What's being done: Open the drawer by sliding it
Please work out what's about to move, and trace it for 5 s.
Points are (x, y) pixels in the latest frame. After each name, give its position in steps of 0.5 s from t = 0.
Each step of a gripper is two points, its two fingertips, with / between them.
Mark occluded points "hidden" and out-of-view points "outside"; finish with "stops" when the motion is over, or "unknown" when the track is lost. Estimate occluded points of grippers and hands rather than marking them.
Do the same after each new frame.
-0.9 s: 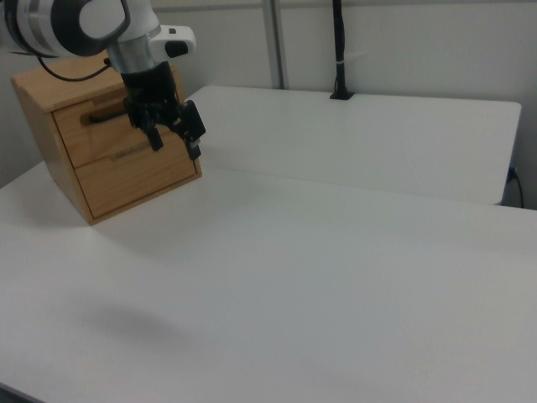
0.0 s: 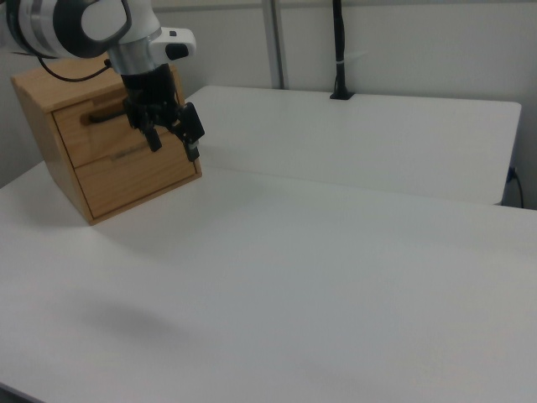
wooden drawer with black handle: (117, 118) (117, 118) (117, 118) (117, 118) (117, 118) (117, 118) (117, 118) (119, 119) (124, 122) (129, 126) (135, 130)
gripper: (193, 158)/(159, 149) (197, 163)/(160, 157) (172, 154)/(140, 139) (147, 133)/(127, 110) (138, 129)/(119, 105) (135, 122)/(119, 97) (135, 133)/(119, 110) (127, 122)/(122, 115) (129, 122)/(127, 119) (140, 130)/(138, 128) (150, 138)/(148, 136)

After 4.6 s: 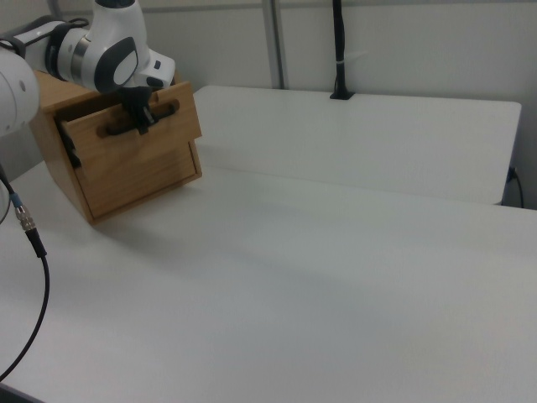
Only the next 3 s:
wooden drawer with black handle: (130, 127) (136, 131) (143, 134) (148, 138) stops
gripper: (143, 132)/(141, 130) (153, 140)/(151, 138) (164, 145)/(162, 144) (178, 151)/(173, 148) (207, 153)/(177, 136) (207, 146)/(176, 131) (214, 147)/(182, 137)

